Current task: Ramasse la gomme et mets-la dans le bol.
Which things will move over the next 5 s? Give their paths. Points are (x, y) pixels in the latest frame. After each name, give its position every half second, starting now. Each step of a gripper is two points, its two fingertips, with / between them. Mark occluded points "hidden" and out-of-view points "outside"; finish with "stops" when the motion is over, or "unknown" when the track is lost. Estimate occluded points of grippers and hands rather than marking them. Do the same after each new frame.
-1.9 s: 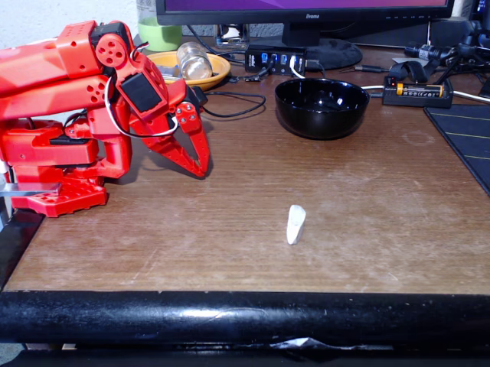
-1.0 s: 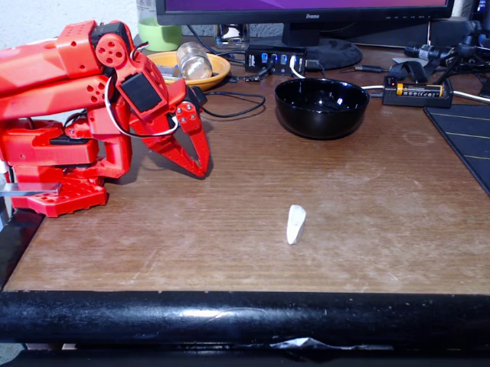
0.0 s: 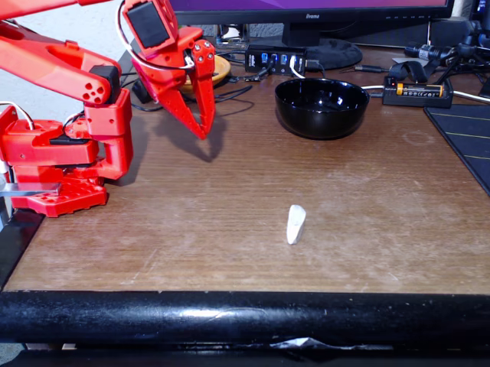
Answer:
red robot gripper: (202, 139)/(207, 135) (221, 138)/(227, 133) (232, 120)/(242, 115) (239, 104)/(253, 98) (250, 107)/(271, 101) (265, 139)/(299, 132) (268, 164)/(306, 159) (272, 181)/(313, 176) (276, 198)/(319, 193) (278, 210)/(320, 205) (276, 221)/(318, 217)

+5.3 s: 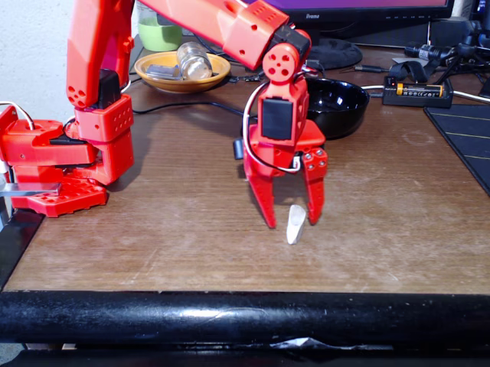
white eraser: (296, 224) (289, 225) (278, 210) (261, 146) (234, 47) (255, 34) (267, 28) (280, 30) (301, 45) (316, 49) (326, 55)
red robot gripper: (273, 228)/(313, 224) (269, 232)/(302, 228) (266, 217)/(289, 214) (252, 156)/(272, 148) (226, 59)/(239, 42) (247, 47)/(260, 30) (258, 40)/(271, 24) (270, 41)/(284, 25) (292, 55)/(305, 40) (307, 59)/(321, 42) (316, 65)/(331, 49)

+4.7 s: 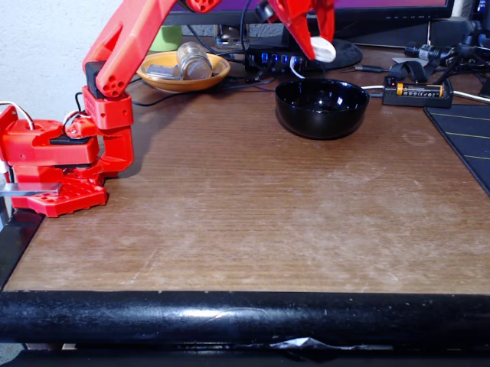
white eraser: (322, 49) (328, 59) (336, 103) hidden hidden hidden hidden hidden hidden hidden hidden
red robot gripper: (312, 60)/(327, 43) (318, 69)/(334, 53) (317, 76)/(331, 67) (309, 65)/(318, 58) (300, 54)/(305, 49) (251, 65)/(255, 59) (219, 88)/(222, 82) (211, 129)/(215, 124) (205, 166)/(209, 161) (202, 184)/(207, 180) (202, 184)/(207, 180)

